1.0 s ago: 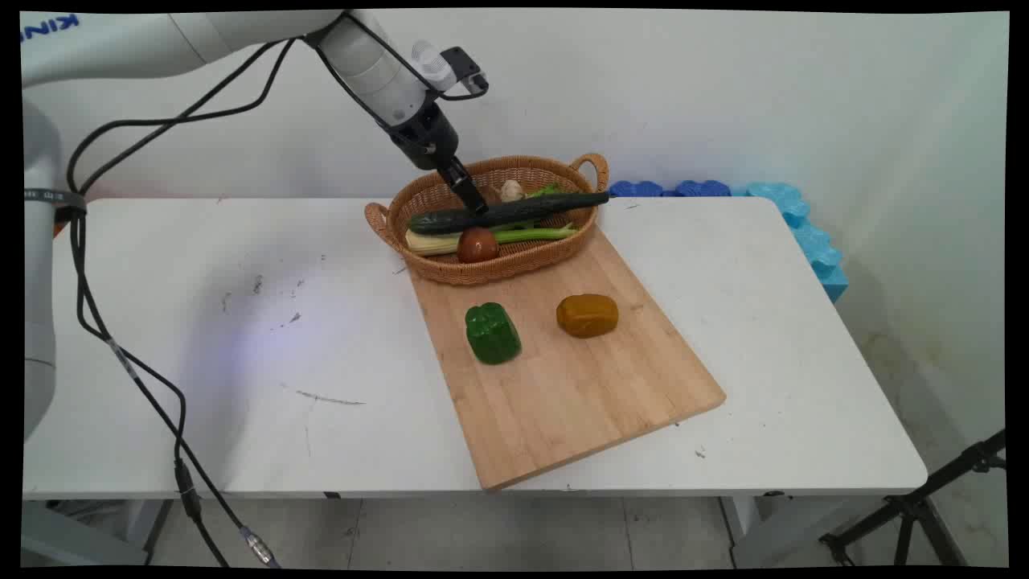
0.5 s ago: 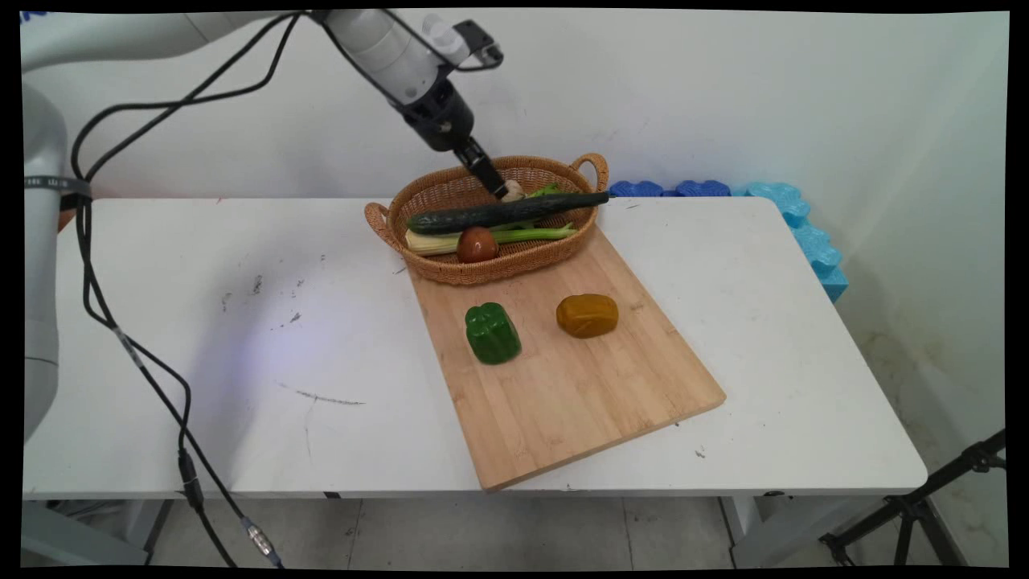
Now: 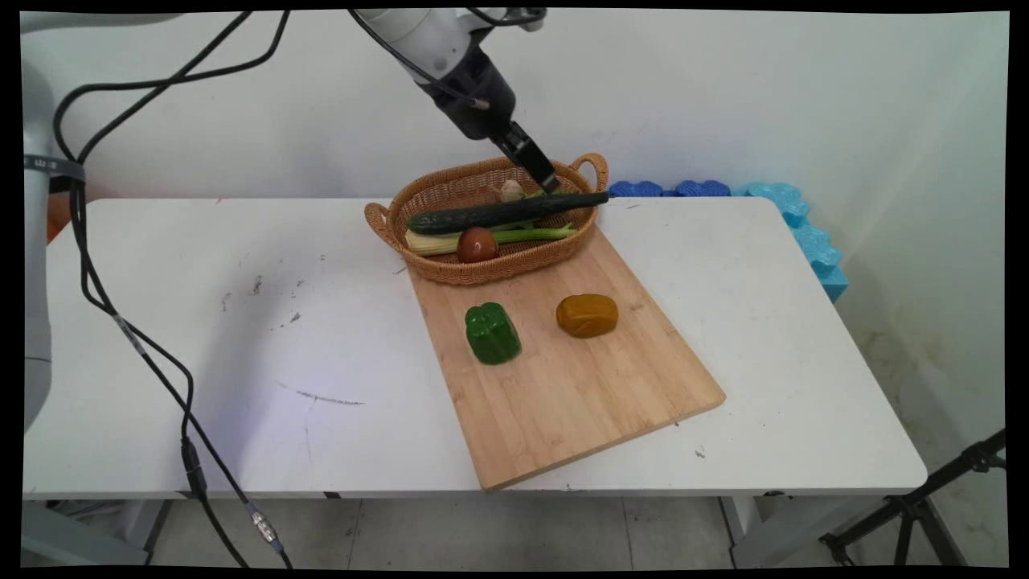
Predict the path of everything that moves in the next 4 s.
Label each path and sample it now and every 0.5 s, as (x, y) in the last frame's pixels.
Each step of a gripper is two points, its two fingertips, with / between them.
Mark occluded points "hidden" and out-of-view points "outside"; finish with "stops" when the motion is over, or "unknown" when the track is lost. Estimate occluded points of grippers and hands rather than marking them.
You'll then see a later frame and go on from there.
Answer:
yellow bell pepper: (587, 315) (587, 315) (587, 315) (587, 315) (589, 313) (588, 286) (566, 234) (523, 195) (502, 191)
robot gripper: (553, 188)/(542, 170) (574, 247)/(564, 220) (583, 300)/(575, 269) (591, 320)/(584, 292) (595, 320)/(588, 298) (595, 294)/(588, 276) (574, 239)/(568, 225) (532, 199)/(527, 187) (511, 195)/(506, 183)

